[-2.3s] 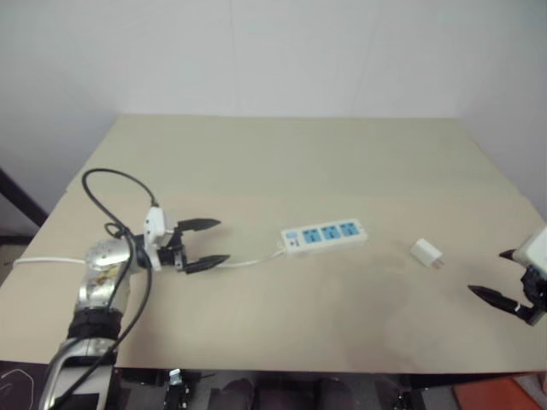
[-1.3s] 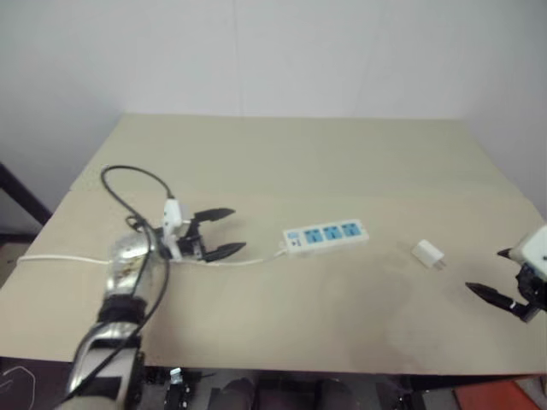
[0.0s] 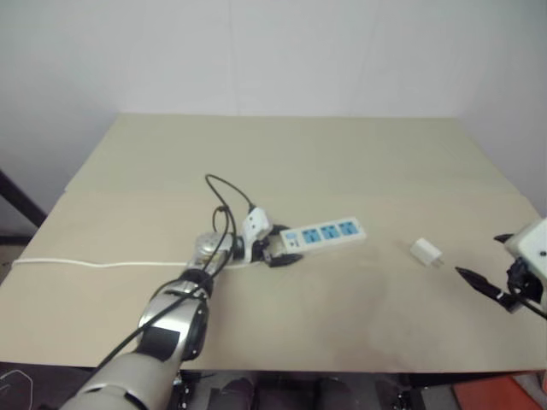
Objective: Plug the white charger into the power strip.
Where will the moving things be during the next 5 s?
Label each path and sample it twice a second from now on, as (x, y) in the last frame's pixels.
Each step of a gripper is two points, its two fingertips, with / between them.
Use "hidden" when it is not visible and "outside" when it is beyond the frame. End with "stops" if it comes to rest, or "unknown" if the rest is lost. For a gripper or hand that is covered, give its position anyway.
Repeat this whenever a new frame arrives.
white power strip with blue sockets: (323, 235) (323, 234) (321, 242) (322, 260) (323, 270) (323, 272) (323, 272) (323, 272) (321, 271) (312, 270) (306, 268)
white charger: (426, 252) (426, 252) (423, 251) (421, 249) (421, 248) (421, 248) (421, 248) (421, 241) (387, 227) (328, 226) (302, 238)
left gripper: (292, 229)/(303, 256) (291, 229)/(303, 254) (290, 234)/(299, 260) (289, 244)/(294, 274) (289, 251)/(292, 283) (289, 253)/(292, 285) (289, 253)/(292, 285) (290, 252)/(293, 285) (288, 252)/(291, 284) (280, 251)/(283, 284) (274, 252)/(278, 284)
right gripper: (493, 238)/(455, 267) (488, 236)/(450, 265) (464, 223)/(432, 255) (424, 217)/(399, 244) (411, 224)/(390, 243) (417, 229)/(395, 246) (417, 235)/(400, 247) (414, 233)/(401, 242) (380, 217)/(370, 228) (321, 214)/(315, 228) (295, 226)/(289, 240)

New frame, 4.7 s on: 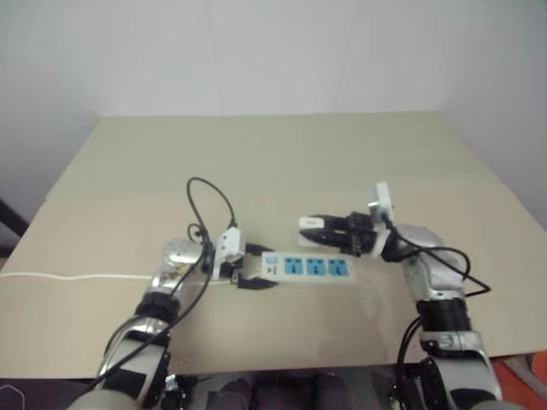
white charger: (311, 231) (296, 243) (287, 248) (291, 250) (289, 253) (284, 256) (283, 257) (285, 256) stops
left gripper: (276, 251)/(279, 284) (273, 252)/(277, 284) (270, 253)/(276, 284) (271, 253)/(276, 284) (268, 254)/(274, 285) stops
right gripper: (304, 219)/(298, 232) (289, 231)/(283, 244) (281, 236)/(275, 249) (285, 238)/(279, 252) (282, 241)/(278, 255) (277, 244)/(273, 260) (276, 245)/(273, 261) (279, 238)/(275, 268) (292, 243)/(290, 272) (285, 227)/(283, 256) (279, 240)/(276, 262)

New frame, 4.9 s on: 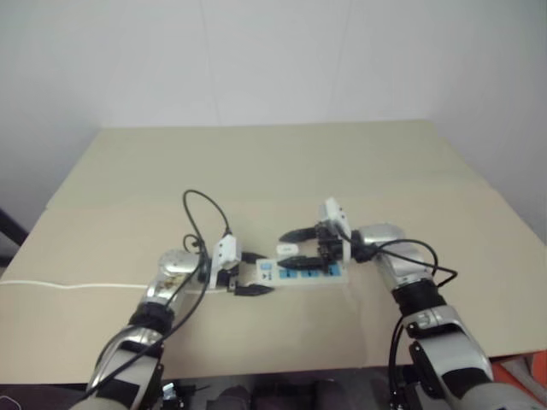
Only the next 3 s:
left gripper: (269, 258)/(275, 289) (269, 258)/(275, 289) (268, 258)/(273, 289) (269, 258)/(274, 289) (269, 258)/(274, 289) (265, 259)/(271, 296) (200, 246)/(203, 283)
right gripper: (279, 239)/(276, 263) (279, 244)/(277, 258) (279, 246)/(276, 261) (280, 241)/(277, 265) (282, 237)/(279, 267) (303, 231)/(296, 262) (383, 234)/(371, 265)

